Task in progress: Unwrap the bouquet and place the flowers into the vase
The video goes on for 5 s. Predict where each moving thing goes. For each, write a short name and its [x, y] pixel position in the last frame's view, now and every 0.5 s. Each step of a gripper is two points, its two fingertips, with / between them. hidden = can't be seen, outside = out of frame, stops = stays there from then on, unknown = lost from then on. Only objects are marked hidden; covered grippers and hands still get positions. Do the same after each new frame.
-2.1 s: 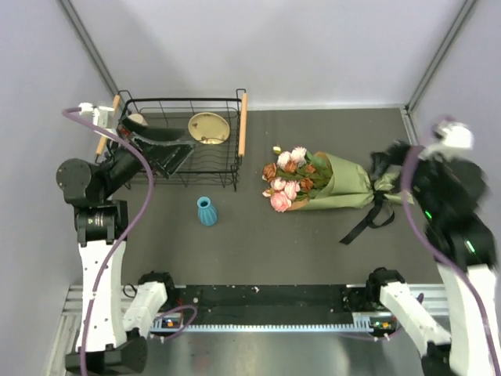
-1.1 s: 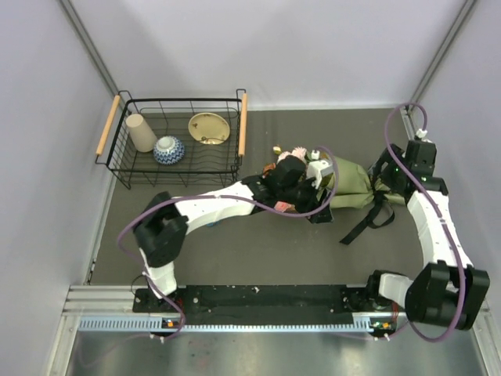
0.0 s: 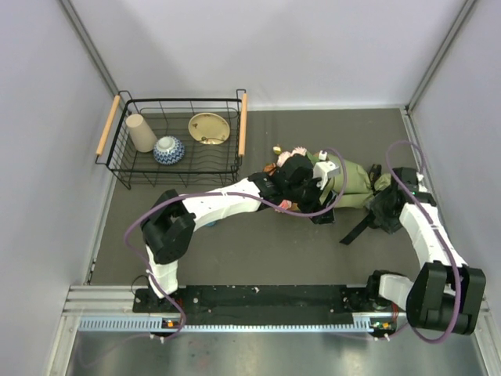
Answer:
green and orange wrapping paper: [348, 184] [348, 184] [348, 184] [347, 186] [342, 192] stops
black ribbon: [372, 208] [372, 208] [373, 208] [375, 192] [380, 194] [383, 178] [387, 170] [366, 205] [354, 224] stops
robot's left gripper: [322, 208]/[334, 221] [321, 206]/[333, 220] [319, 206]/[332, 219] [327, 193]/[342, 206] [318, 194]/[332, 203] [318, 195]/[333, 203] [319, 194]/[333, 203] [321, 190]/[336, 199] [320, 187]/[333, 197] [302, 206]/[315, 219] [286, 201]/[301, 216]
robot's right gripper: [369, 213]/[381, 227] [358, 226]/[368, 239] [361, 231]/[361, 231] [375, 195]/[375, 195] [394, 149]/[394, 149] [415, 96]/[415, 96] [427, 74]/[427, 74] [347, 214]/[347, 214] [363, 191]/[377, 206] [375, 199]/[377, 211] [380, 208]/[380, 211]

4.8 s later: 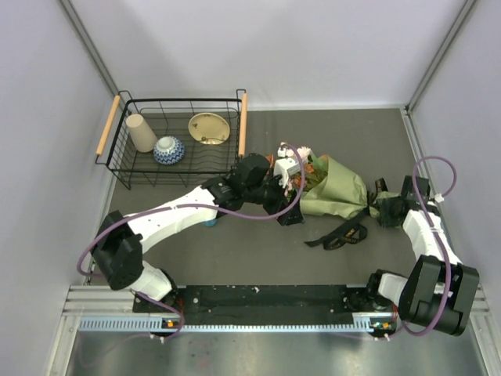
black ribbon: [352, 224] [354, 218] [356, 212] [359, 205] [359, 199] [356, 200] stops
robot's left gripper: [289, 205]/[304, 220] [285, 202]/[300, 218] [282, 200]/[299, 216] [270, 192]/[289, 203] [279, 199]/[294, 209] [310, 196]/[322, 205] [355, 188]/[364, 192] [347, 197]/[356, 200] [346, 197]/[355, 200] [346, 197]/[355, 199] [344, 201]/[353, 203]
robot's right gripper: [377, 208]/[379, 217] [382, 201]/[382, 201] [391, 161]/[391, 161] [408, 126]/[408, 126] [404, 95]/[404, 96] [373, 140]/[384, 151] [372, 198]/[375, 199] [371, 202]/[373, 203] [370, 205]/[371, 206] [366, 204]/[369, 205] [367, 205]/[367, 205]

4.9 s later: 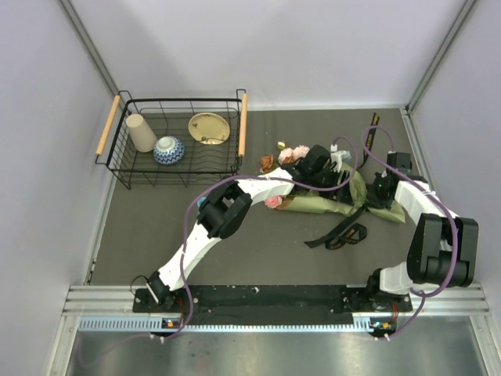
robot's right gripper: [366, 205]/[366, 205] [381, 198]/[381, 198] [373, 197]/[376, 199] [370, 199]/[373, 200] [370, 197]/[374, 198] [372, 197]/[372, 197] [378, 196]/[378, 196] [371, 197]/[373, 199] [371, 186]/[372, 187] [374, 189]/[375, 190] [370, 190]/[373, 192]

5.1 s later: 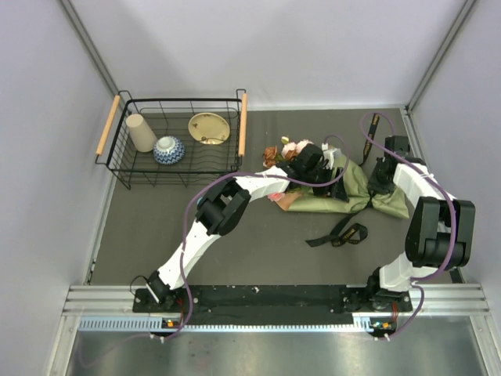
black ribbon: [354, 200] [354, 200] [354, 200] [354, 200] [360, 198] [372, 190] [384, 178] [406, 178] [427, 177] [404, 211] [390, 235]
robot's left gripper: [336, 197]/[348, 199] [336, 198]/[347, 199] [336, 198]/[347, 200] [336, 198]/[347, 200] [336, 198]/[346, 199] [336, 198]/[346, 199] [336, 198]/[347, 199] [336, 198]/[347, 199] [334, 197]/[346, 199] [340, 182]/[352, 185] [341, 181]/[353, 185]
robot's right gripper: [370, 191]/[373, 192] [366, 194]/[370, 195] [368, 194]/[371, 195] [370, 194]/[370, 194] [379, 177]/[379, 177] [390, 141]/[390, 141] [437, 59]/[437, 59] outside outside [482, 116]/[482, 116] [476, 189]/[476, 189]

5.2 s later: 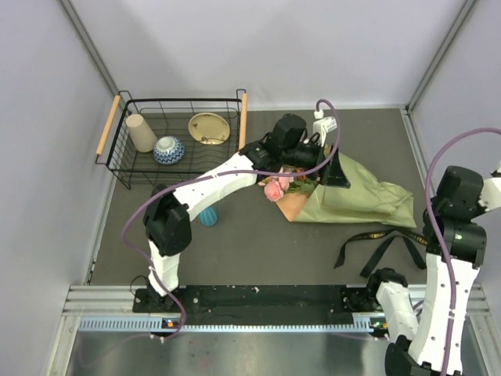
green and orange wrapping paper: [348, 191] [348, 191] [348, 191] [348, 191] [348, 192] [348, 193] [350, 185] [352, 177] [354, 169] [356, 160] [357, 159]
black ribbon: [383, 248] [384, 251] [384, 251] [390, 253] stops
robot's left gripper: [337, 178]/[349, 184] [318, 193]/[329, 201] [300, 209]/[311, 219] [295, 208]/[305, 220] [295, 213]/[306, 224] [298, 213]/[309, 223] [302, 209]/[313, 219] [301, 210]/[313, 220] [299, 209]/[311, 219] [290, 202]/[302, 211] [284, 201]/[296, 211]
robot's right gripper: [456, 202]/[456, 202] [421, 236]/[421, 236] [414, 230]/[414, 230] [393, 209]/[405, 233] [362, 198]/[375, 219] [360, 198]/[371, 220] [361, 169]/[369, 189] [363, 144]/[372, 163] [365, 97]/[381, 111] [317, 135]/[342, 139] [323, 162]/[337, 164]

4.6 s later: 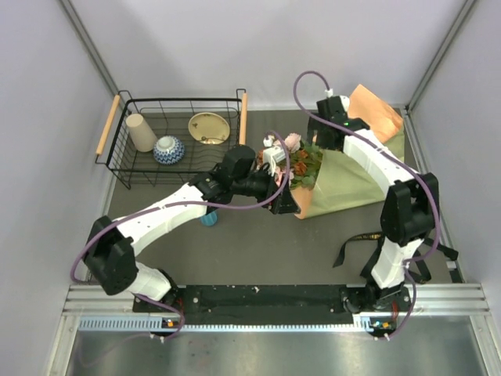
green and orange wrapping paper: [356, 159] [357, 159] [358, 158] [359, 161] [360, 167] [364, 179] [366, 183] [368, 182] [371, 181] [374, 181] [379, 180]
robot's left gripper: [288, 201]/[300, 210] [284, 201]/[296, 211] [285, 202]/[297, 212] [290, 206]/[301, 215] [304, 210]/[315, 215] [327, 209]/[337, 214] [311, 206]/[322, 212] [303, 208]/[314, 213] [297, 204]/[308, 212] [293, 205]/[304, 213] [287, 210]/[298, 219]
robot's right gripper: [313, 143]/[337, 147] [323, 162]/[337, 164] [337, 173]/[348, 175] [354, 208]/[373, 215] [369, 209]/[390, 222] [359, 167]/[386, 178] [333, 182]/[354, 191] [384, 176]/[402, 191] [411, 175]/[431, 192] [407, 151]/[431, 166] [342, 156]/[360, 156]

